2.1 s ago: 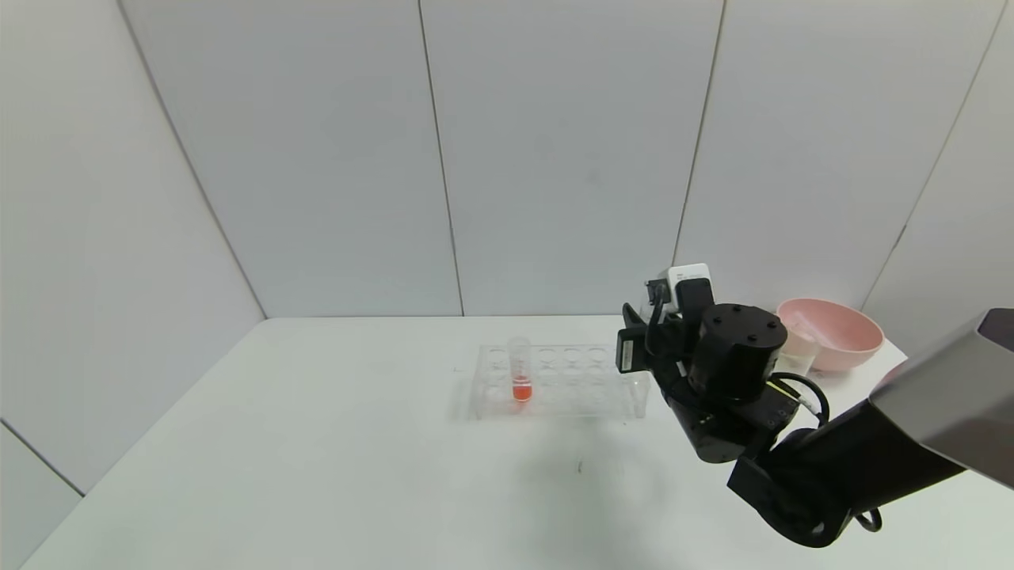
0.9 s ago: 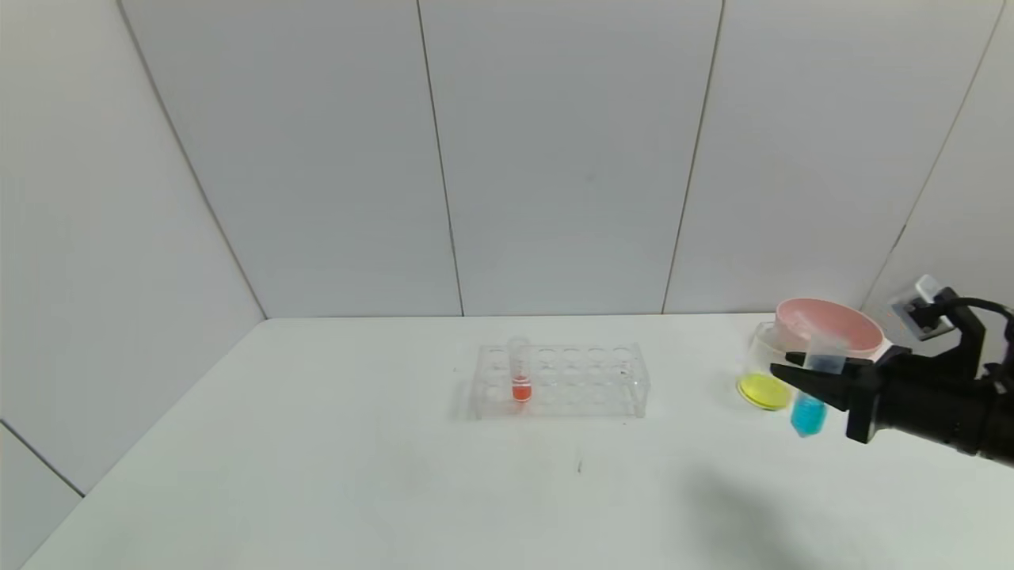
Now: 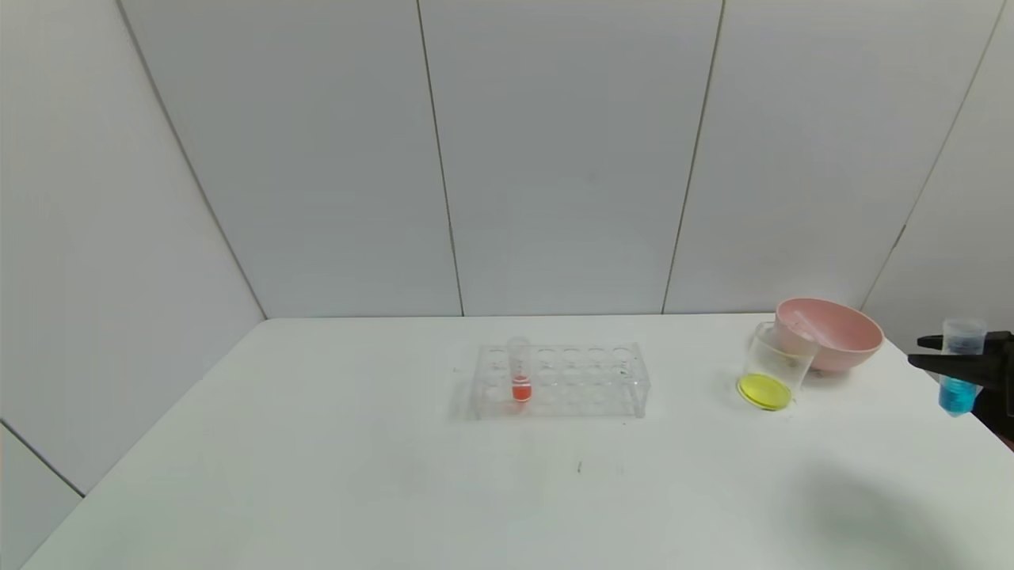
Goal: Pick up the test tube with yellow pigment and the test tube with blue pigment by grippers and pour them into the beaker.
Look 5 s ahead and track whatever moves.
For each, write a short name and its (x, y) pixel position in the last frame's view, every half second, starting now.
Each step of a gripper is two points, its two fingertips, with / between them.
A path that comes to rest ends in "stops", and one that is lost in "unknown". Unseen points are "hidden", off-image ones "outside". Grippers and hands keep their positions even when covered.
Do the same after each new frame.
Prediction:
test tube with blue pigment: (960, 367) (925, 344) (911, 328) (917, 322) (901, 323) (884, 324) (876, 323) (869, 323) (865, 325) (863, 321) (862, 317)
robot's right gripper: (918, 361)/(925, 347) (883, 343)/(889, 331) (870, 329)/(876, 316) (876, 331)/(880, 316) (865, 339)/(867, 322) (850, 342)/(852, 324) (842, 337)/(844, 319) (838, 341)/(840, 322) (838, 343)/(840, 324) (840, 340)/(841, 320) (837, 333)/(836, 313)

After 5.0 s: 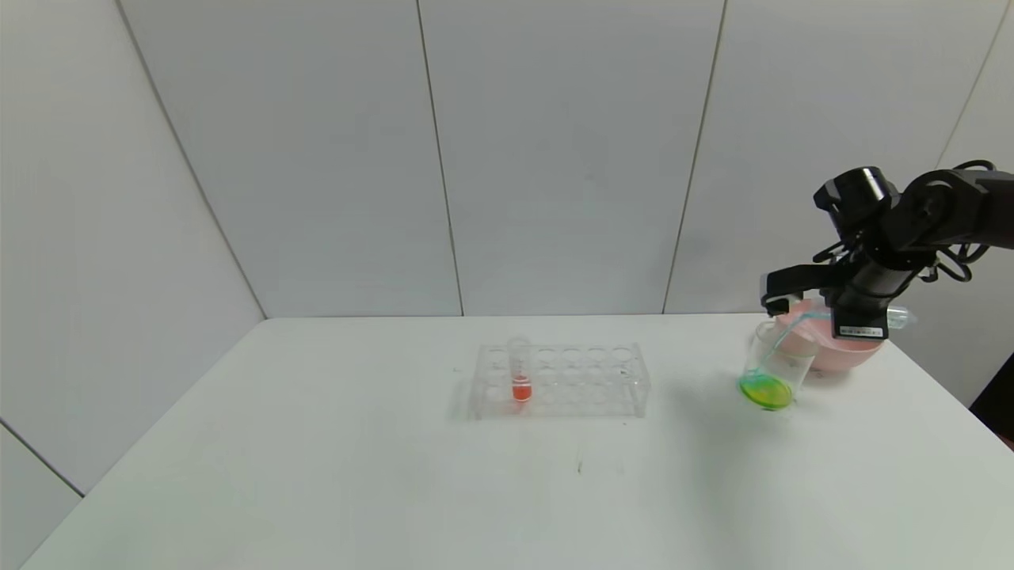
test tube with blue pigment: (862, 317) (862, 310) (868, 300) (863, 295) (849, 279) (839, 268) (842, 278) (845, 287) (844, 299) (830, 317) (829, 329)
robot's right gripper: (837, 333)/(836, 313) (840, 328)/(836, 308) (844, 319)/(839, 299) (838, 320)/(835, 299) (796, 285)/(804, 274) (802, 253)/(816, 244) (858, 269)/(877, 264) (846, 279)/(865, 275) (828, 270)/(847, 270) (820, 279)/(846, 278) (783, 263)/(829, 263)

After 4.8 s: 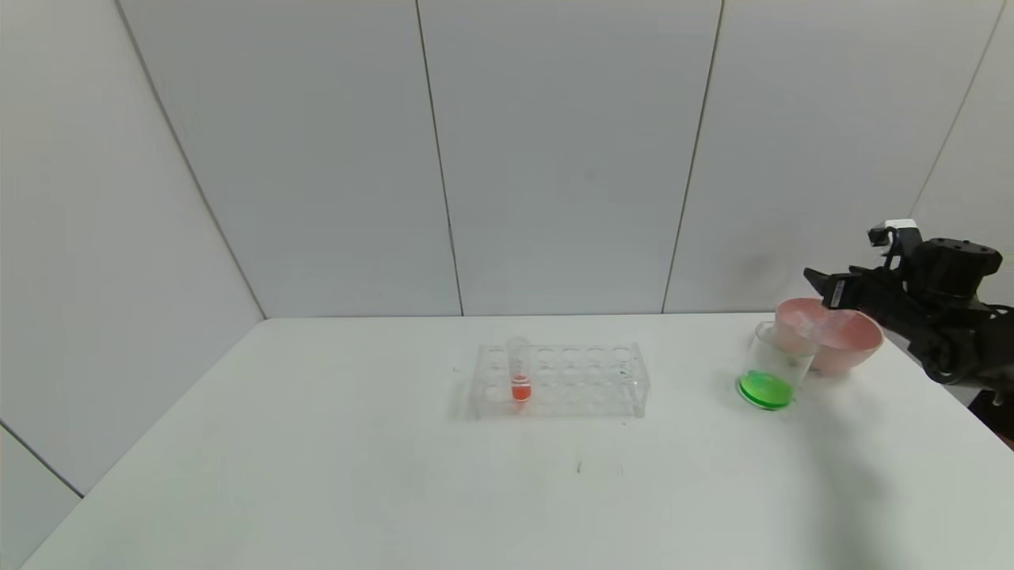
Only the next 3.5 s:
test tube with blue pigment: (829, 329) hidden hidden (846, 342) stops
robot's right gripper: (808, 275)/(847, 274) (729, 249)/(780, 247) (728, 228)/(793, 224) (893, 201)/(988, 196) outside outside outside outside

